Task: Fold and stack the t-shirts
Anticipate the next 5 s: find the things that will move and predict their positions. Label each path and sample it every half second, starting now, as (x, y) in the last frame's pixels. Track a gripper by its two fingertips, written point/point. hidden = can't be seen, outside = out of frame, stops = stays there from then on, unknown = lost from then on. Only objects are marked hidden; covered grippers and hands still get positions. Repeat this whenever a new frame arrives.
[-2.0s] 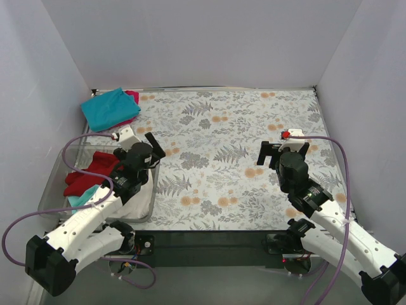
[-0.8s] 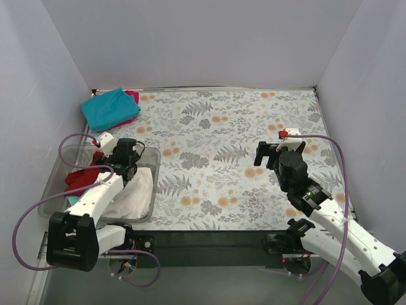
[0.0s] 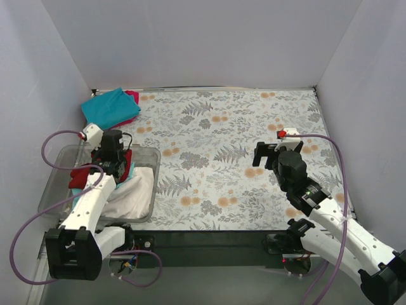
dark red t-shirt: (101, 169) (122, 132) (211, 118) (228, 141) (222, 154) stops
robot's left gripper: (115, 148)/(115, 148) (114, 103)/(114, 103) (205, 84)/(205, 84) (202, 117)/(210, 109) (185, 151)/(197, 138) (195, 151)/(207, 141) (197, 157)/(207, 148) (203, 150)/(209, 144) (204, 151)/(210, 144) (206, 152)/(211, 146) (207, 148)/(207, 148)
robot's right gripper: (257, 149)/(281, 149) (256, 149)/(280, 149) (258, 148)/(282, 148) (258, 149)/(282, 149) (245, 155)/(264, 152) (241, 156)/(259, 154) (241, 156)/(258, 153) (241, 159)/(258, 156) (240, 160)/(257, 157) stops

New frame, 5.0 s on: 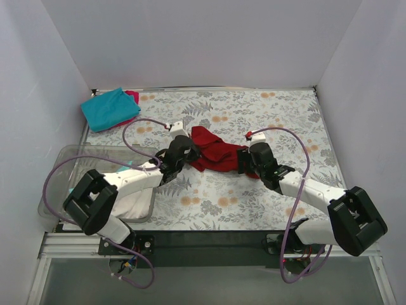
dark red t-shirt: (221, 154) (218, 154) (222, 159) (226, 159) (238, 83) (221, 123) (221, 123) (221, 123) (221, 123) (222, 123) (224, 125)
robot's left gripper: (202, 146)/(202, 146) (191, 140)/(191, 140) (165, 136)/(165, 136) (172, 132)/(172, 132) (145, 71)/(145, 71) (172, 147)/(176, 137) (184, 136)/(191, 124) (191, 135)/(200, 125) (190, 136)/(198, 127) (189, 138)/(197, 129) (187, 139)/(196, 130)
robot's right gripper: (241, 163)/(254, 160) (245, 161)/(245, 161) (279, 151)/(279, 151) (284, 143)/(284, 143) (300, 67)/(300, 67) (279, 153)/(285, 153) (256, 139)/(264, 138) (251, 115)/(257, 114) (268, 116)/(274, 117) (270, 117)/(274, 117) (274, 123)/(274, 123)

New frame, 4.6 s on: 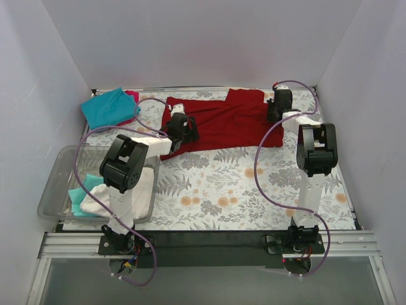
dark red t-shirt: (222, 123) (225, 126) (228, 128) (230, 130) (230, 131) (233, 131) stops
robot's left gripper: (189, 138)/(197, 129) (187, 139)/(195, 130) (184, 141)/(192, 129) (182, 144)/(191, 132) (185, 142)/(190, 136) (208, 141)/(208, 141) (202, 146)/(212, 137) (202, 147)/(209, 142) (204, 146)/(208, 144) (204, 146)/(204, 146) (187, 136)/(187, 136)
robot's right gripper: (271, 117)/(271, 117) (278, 122)/(278, 122) (273, 162)/(273, 162) (280, 167)/(280, 167) (286, 166)/(286, 166) (309, 147)/(309, 147) stops

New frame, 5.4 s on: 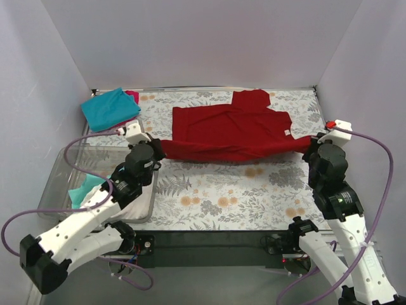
dark red t-shirt: (235, 130) (257, 138) (250, 150) (238, 108) (239, 84) (255, 104) (252, 119) (241, 138) (230, 157) (223, 168) (226, 168)
robot's left gripper: (163, 138)/(163, 138) (149, 117)/(149, 117) (160, 116)/(160, 116) (163, 70)/(163, 70) (148, 35)/(148, 35) (140, 69)/(140, 69) (101, 67)/(101, 67) (128, 65)/(128, 65) (163, 104)/(167, 93) (179, 103)/(187, 88) (210, 146)/(221, 135)
robot's right gripper: (315, 141)/(315, 141) (343, 115)/(343, 115) (319, 113)/(319, 113) (280, 56)/(280, 56) (334, 2)/(334, 2) (341, 45)/(341, 45) outside (380, 50)/(380, 50) (285, 67)/(293, 66) (281, 79)/(301, 78) (262, 126)/(275, 125)

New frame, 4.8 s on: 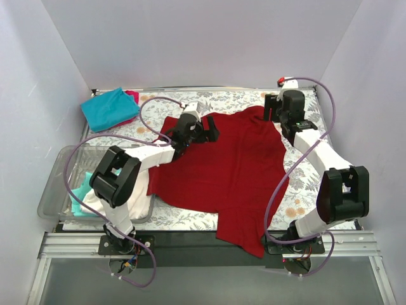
dark red t-shirt: (223, 168) (232, 167) (240, 166) (244, 164) (243, 163) (244, 162) (246, 151) (246, 150) stops
robot's left gripper: (207, 137)/(218, 125) (221, 156)/(233, 146) (238, 154)/(251, 144) (248, 148)/(260, 138) (243, 147)/(256, 138) (228, 161)/(242, 152) (239, 171)/(253, 164) (252, 165)/(266, 157) (234, 157)/(249, 148) (193, 180)/(206, 168) (189, 181)/(201, 168)
robot's right gripper: (267, 110)/(281, 110) (258, 138)/(270, 138) (265, 136)/(277, 138) (279, 130)/(291, 132) (278, 138)/(291, 139) (279, 159)/(293, 162) (285, 144)/(298, 147) (284, 134)/(297, 136) (288, 143)/(303, 147) (283, 172)/(298, 176) (285, 176)/(302, 181)

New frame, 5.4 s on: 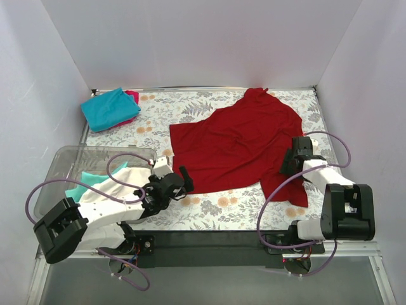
robot's left gripper: (179, 188)/(189, 173) (175, 189)/(184, 173) (173, 188)/(180, 177) (171, 192)/(176, 185) (173, 189)/(174, 187) (175, 189)/(177, 186) (176, 190)/(177, 188) (175, 187)/(175, 187) (168, 162)/(168, 162) (165, 153)/(165, 153) (163, 147)/(163, 147)
robot's right gripper: (289, 173)/(305, 179) (288, 167)/(305, 172) (285, 162)/(302, 167) (284, 161)/(301, 166) (284, 162)/(301, 167) (284, 162)/(301, 167) (283, 162)/(300, 167) (283, 163)/(301, 168) (284, 167)/(302, 173) (281, 172)/(301, 177) (279, 175)/(298, 180)

